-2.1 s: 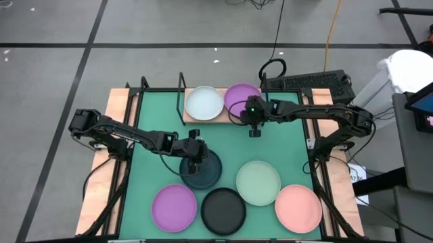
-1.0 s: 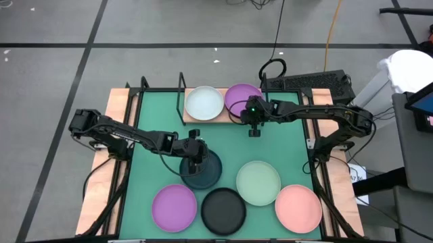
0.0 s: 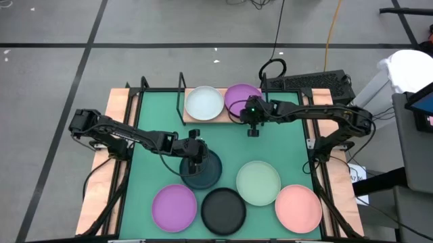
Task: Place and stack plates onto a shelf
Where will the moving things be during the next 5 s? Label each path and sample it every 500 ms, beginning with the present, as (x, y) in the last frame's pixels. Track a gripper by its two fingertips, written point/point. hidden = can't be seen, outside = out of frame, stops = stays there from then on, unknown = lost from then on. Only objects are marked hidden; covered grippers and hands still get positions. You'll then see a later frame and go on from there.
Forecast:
robot's left gripper: (209, 150)/(209, 156) (209, 150)/(209, 156) (209, 150)/(209, 156) (210, 150)/(210, 156) (209, 154)/(210, 159) (196, 177)/(196, 183) (187, 186)/(187, 192) (190, 179)/(189, 187) (196, 183)/(195, 192) (201, 184)/(200, 193) (200, 185)/(200, 191)
robot's right gripper: (243, 116)/(243, 116) (243, 117)/(243, 117) (243, 118)/(243, 115) (246, 126)/(247, 123) (249, 153)/(248, 149) (255, 161)/(254, 158) stops

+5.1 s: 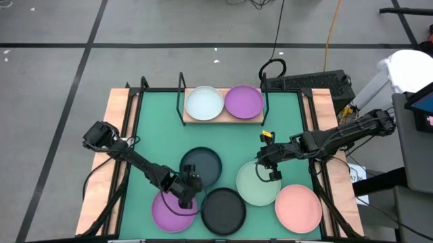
dark teal plate: (201, 167) (206, 155) (211, 142) (210, 125) (208, 108) (206, 101) stops
robot's left gripper: (200, 186)/(200, 189) (202, 183)/(202, 184) (208, 162)/(208, 163) (213, 137)/(213, 137) (211, 124)/(211, 124) (207, 118)/(207, 119) stops

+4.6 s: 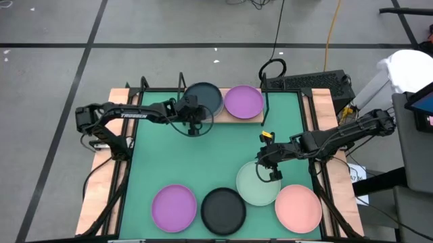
robot's left gripper: (205, 116)/(205, 117) (206, 119)/(206, 119) (208, 116)/(208, 121) (211, 117)/(211, 123) (213, 134)/(213, 140) (211, 144)/(211, 151) stops
robot's right gripper: (255, 162)/(254, 158) (255, 162)/(254, 158) (255, 162)/(254, 158) (255, 162)/(254, 158) (255, 170)/(255, 166) (263, 186)/(262, 183) (266, 205)/(265, 200) (266, 209)/(265, 203) (266, 206)/(265, 203) (265, 205)/(265, 204) (263, 198)/(263, 198)

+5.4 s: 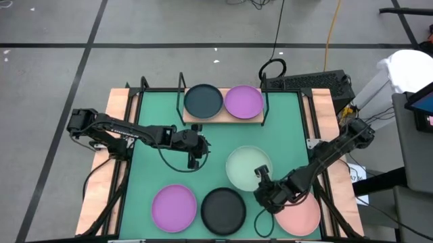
light green plate: (249, 168) (244, 146) (239, 124) (237, 106) (239, 97) (244, 93) (246, 96) stops
robot's right gripper: (257, 188)/(257, 188) (250, 166)/(250, 166) (246, 142)/(246, 142) (241, 125)/(241, 125) (241, 115)/(241, 115) (243, 110)/(243, 110) (244, 113)/(244, 113) stops

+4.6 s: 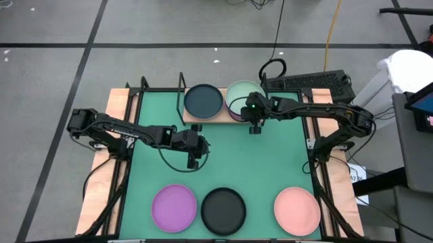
robot's left gripper: (210, 146)/(210, 152) (210, 146)/(210, 152) (211, 146)/(210, 152) (211, 146)/(210, 152) (212, 145)/(211, 151) (212, 145)/(211, 151) (212, 145)/(211, 151) (211, 155)/(210, 161) (205, 181)/(203, 187) (200, 192)/(198, 199) (190, 194)/(189, 200)
robot's right gripper: (244, 115)/(244, 112) (245, 114)/(245, 110) (246, 115)/(246, 113) (246, 114)/(246, 114) (245, 116)/(245, 116) (245, 116)/(245, 114) (244, 120)/(244, 118) (247, 141)/(247, 139) (251, 163)/(250, 162) (255, 167)/(254, 165) (254, 167)/(253, 165)

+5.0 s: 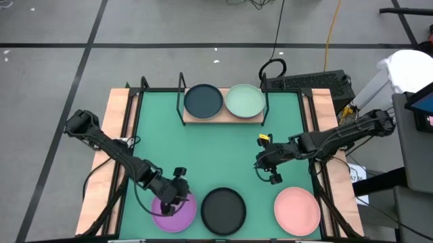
purple plate: (174, 208) (174, 208) (175, 208) (182, 203) (192, 194) (206, 170) (212, 150) (213, 130) (209, 109) (205, 98) (207, 96)
black plate: (223, 211) (223, 211) (223, 211) (227, 211) (234, 211) stops
robot's left gripper: (190, 194)/(189, 200) (181, 184)/(180, 192) (175, 178)/(176, 189) (180, 186)/(180, 187) (191, 171)/(191, 172) (200, 148)/(200, 148) (204, 129)/(204, 129) (204, 111)/(204, 112) (197, 93)/(198, 93) (193, 81)/(193, 81) (198, 77)/(198, 77)

